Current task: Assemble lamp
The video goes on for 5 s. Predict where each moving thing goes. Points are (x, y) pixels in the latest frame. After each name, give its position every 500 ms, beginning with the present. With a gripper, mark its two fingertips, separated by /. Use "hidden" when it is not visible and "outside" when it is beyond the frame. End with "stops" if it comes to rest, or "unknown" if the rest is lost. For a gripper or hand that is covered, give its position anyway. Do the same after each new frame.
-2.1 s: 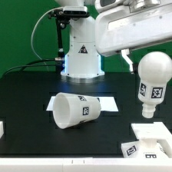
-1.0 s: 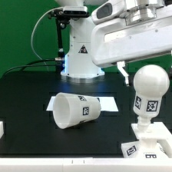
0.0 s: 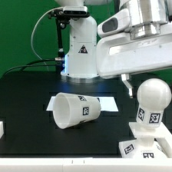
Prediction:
white lamp bulb: (152, 109) (149, 109) (147, 109) (144, 110) (143, 110) (144, 111) (144, 111) (145, 111) (147, 111) (149, 111) (150, 111)
white lamp base: (145, 145) (142, 146) (141, 146) (141, 146) (141, 146) (140, 146) (140, 146) (140, 146) (143, 145) (145, 145) (147, 146)
gripper: (139, 97)/(170, 93) (136, 97)/(168, 93) (130, 95)/(169, 90) (116, 89)/(156, 85) (114, 86)/(153, 84) (123, 89)/(163, 87) (126, 103)/(166, 101) (130, 103)/(163, 102) (135, 99)/(166, 104) (145, 100)/(163, 107) (144, 99)/(160, 108)

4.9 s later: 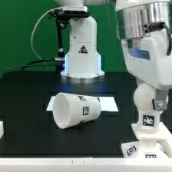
gripper: (147, 99)/(159, 108) (134, 97)/(168, 102) (127, 100)/(167, 101) (135, 102)/(165, 101) (134, 100)/(167, 102) (139, 98)/(165, 105) (147, 98)/(160, 107) (140, 98)/(168, 106) (136, 100)/outside (135, 104)/outside (137, 102)/(169, 102)

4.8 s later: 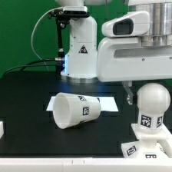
gripper: (137, 103)/(169, 101) (139, 100)/(170, 103) (143, 99)/(165, 106) (150, 99)/(159, 108) (143, 99)/(170, 106) (142, 99)/outside (137, 101)/outside (134, 104)/(168, 101) (136, 103)/(165, 101) (134, 101)/(166, 103) (141, 101)/(163, 108)

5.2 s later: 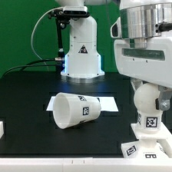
white lamp bulb: (150, 113) (148, 112) (139, 111) stops
white lamp base: (146, 146) (144, 145) (136, 144) stops
gripper: (143, 100)/(161, 107) (147, 100)/(153, 108) (154, 97)/(154, 106) (156, 74)/(160, 80) (159, 63)/(163, 66) (157, 61)/(166, 63) (159, 54)/outside (151, 60)/outside (134, 70)/(168, 71) (132, 71)/(166, 70) (112, 74)/(141, 77)

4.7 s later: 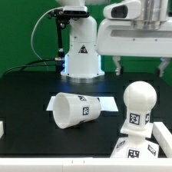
white lamp shade: (76, 110) (76, 110) (76, 110) (76, 110) (76, 110) (76, 110) (76, 110) (76, 110) (76, 110) (75, 103) (75, 87)
gripper: (122, 75)/(153, 76) (116, 74)/(145, 79) (116, 78)/(138, 89) (107, 77)/(125, 91) (95, 87)/(111, 99) (86, 89)/(101, 100) (87, 89)/(102, 100) (82, 96)/(97, 105) (87, 99)/(95, 104) (88, 94)/(95, 98) (83, 65)/(94, 69)

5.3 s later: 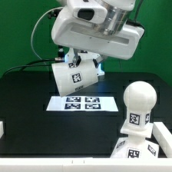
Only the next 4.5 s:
white lamp shade: (74, 77) (77, 81) (82, 72) (78, 74) (85, 74) (90, 84) (87, 97) (86, 104) (88, 102) (84, 107)
gripper: (79, 66)/(91, 68) (84, 70)/(95, 72) (81, 57)/(96, 55) (75, 61)/(89, 58) (79, 63)/(91, 56) (79, 76)/(91, 68) (78, 93)/(90, 88) (77, 93)/(89, 88) (79, 86)/(90, 79) (76, 95)/(87, 90)

